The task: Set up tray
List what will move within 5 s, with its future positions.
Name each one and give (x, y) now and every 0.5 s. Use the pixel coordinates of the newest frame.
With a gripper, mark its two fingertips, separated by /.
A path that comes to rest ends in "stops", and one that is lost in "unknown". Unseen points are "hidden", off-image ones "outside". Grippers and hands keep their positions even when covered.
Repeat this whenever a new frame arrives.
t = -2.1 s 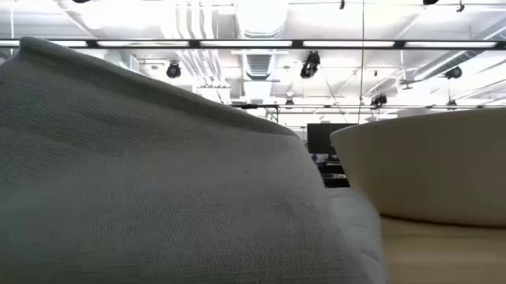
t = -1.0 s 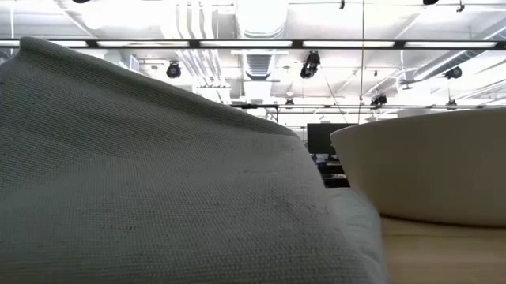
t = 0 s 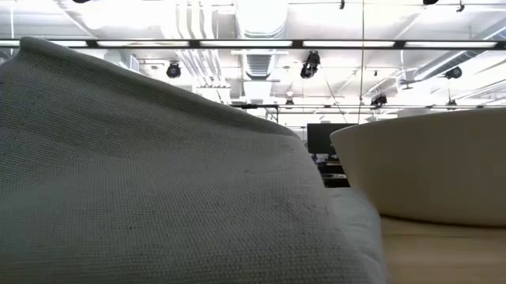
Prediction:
robot's left gripper: outside outside outside outside outside outside outside outside (101, 14)/(101, 14) (107, 17)/(107, 17) (108, 4)/(108, 4)
robot's right gripper: outside outside outside outside outside outside outside outside outside (410, 6)/(409, 6) (402, 22)/(401, 22)

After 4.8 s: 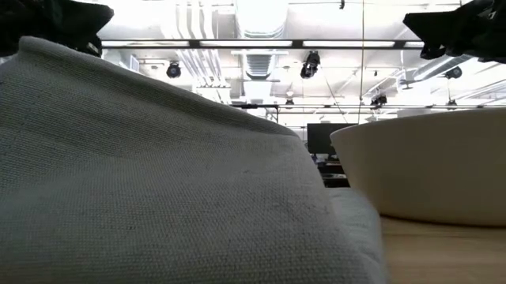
robot's left gripper: (109, 12)/(109, 12) outside (111, 38)/(111, 38) (122, 51)/(120, 48) (111, 86)/(111, 86) (104, 101)/(107, 99) (94, 128)/(96, 127) (98, 137)/(100, 137) (107, 160)/(107, 162) (120, 149)/(120, 149) (170, 136)/(170, 136)

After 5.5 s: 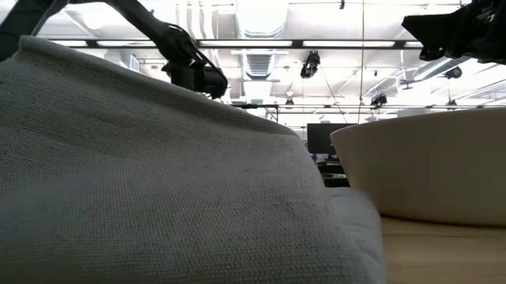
robot's left gripper: (188, 154)/(188, 154) (190, 158)/(190, 158) (188, 158)/(188, 158) (184, 157)/(186, 158) (185, 154)/(188, 155) (184, 134)/(188, 134) (186, 116)/(187, 115) (133, 103)/(128, 98) (71, 111)/(60, 102) (62, 156)/(52, 152) (69, 161)/(59, 154)

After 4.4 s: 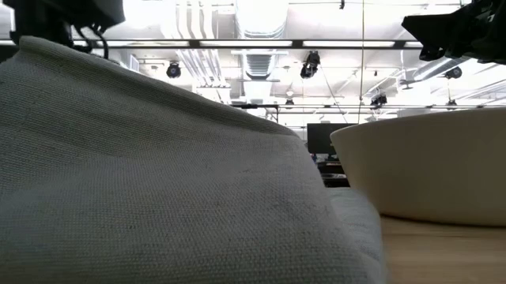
grey cloth napkin: (158, 181) (158, 181) (158, 181) (159, 181) (163, 179) (168, 177) stops
robot's left gripper: (64, 149)/(54, 144) (68, 159)/(57, 153) (60, 186)/(49, 182) (50, 183)/(49, 183) (67, 171)/(67, 171) (119, 133)/(119, 133) (164, 126)/(164, 126) (173, 121)/(173, 121) (165, 130)/(165, 130) (164, 135)/(164, 135) (177, 148)/(177, 148)

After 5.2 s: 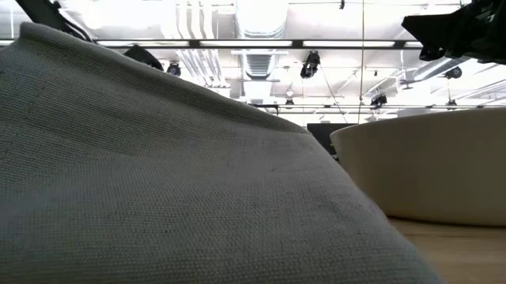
robot's left gripper: (175, 153)/(175, 153) (175, 160)/(175, 160) (172, 161)/(177, 161) (163, 150)/(167, 148) (135, 90)/(127, 82) (109, 31)/(99, 22) (110, 19)/(100, 10) (113, 28)/(103, 21) (119, 44)/(110, 37) (125, 63)/(115, 57) (128, 59)/(119, 52)
robot's right gripper: (401, 23)/(401, 23) (401, 23)/(401, 23) (401, 23)/(401, 23) (401, 23)/(401, 23) (401, 23)/(401, 23) (401, 23)/(401, 23) (401, 23)/(401, 23) (403, 16)/(403, 17) outside (391, 5)/(390, 6) (378, 31)/(378, 32)

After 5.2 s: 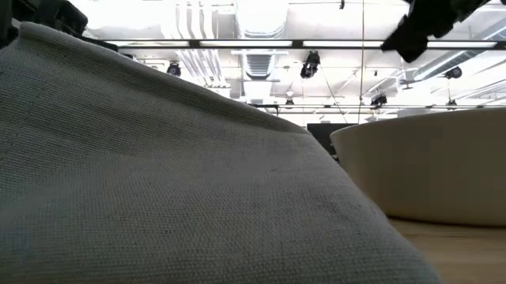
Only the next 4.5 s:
beige bowl: (459, 167) (459, 167) (459, 167) (459, 167) (459, 167) (459, 167) (459, 167) (437, 140) (366, 91) (280, 105)
robot's left gripper: (129, 57)/(119, 51) (128, 38)/(119, 31) (129, 47)/(120, 40) (129, 48)/(120, 41) (129, 48)/(120, 41) (129, 48)/(120, 42) (129, 55)/(120, 48) stops
robot's right gripper: (382, 50)/(381, 51) (384, 87)/(384, 87) (378, 99)/(377, 100) (367, 110)/(364, 112) (360, 116)/(355, 118) (373, 117)/(361, 129) (404, 157)/(384, 167) (400, 161)/(399, 162) (318, 101)/(318, 101) (270, 120)/(270, 120)

